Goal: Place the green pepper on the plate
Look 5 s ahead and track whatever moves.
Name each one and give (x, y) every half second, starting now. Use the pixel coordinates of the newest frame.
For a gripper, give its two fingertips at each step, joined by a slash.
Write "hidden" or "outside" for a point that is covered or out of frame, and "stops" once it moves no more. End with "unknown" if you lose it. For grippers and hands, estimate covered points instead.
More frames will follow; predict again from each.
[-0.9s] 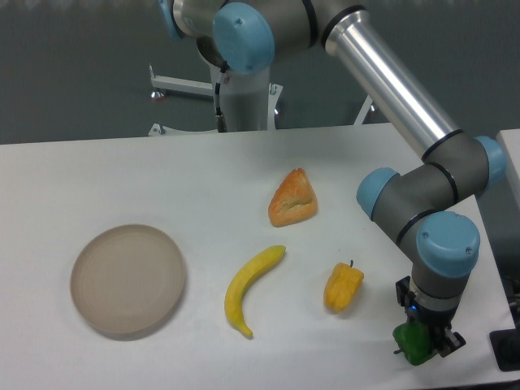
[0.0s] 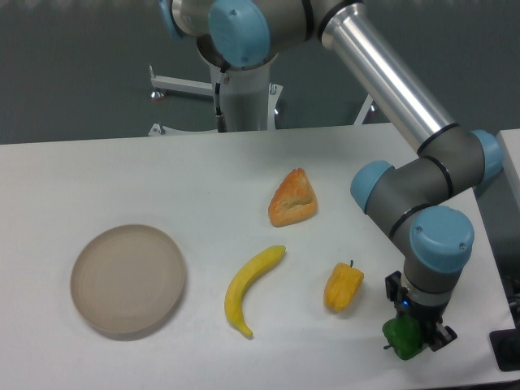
green bell pepper: (406, 336) (338, 305) (260, 275) (195, 263) (161, 269) (142, 273) stops
gripper: (423, 344)/(407, 324) (370, 318)/(353, 300) (273, 271)/(255, 256) (197, 252)/(178, 241) (165, 259)/(146, 251) (150, 276)/(131, 269) (150, 275)/(131, 269) (150, 276)/(130, 269) (156, 277)/(121, 264) (178, 260)/(139, 243) (279, 240)/(239, 218)

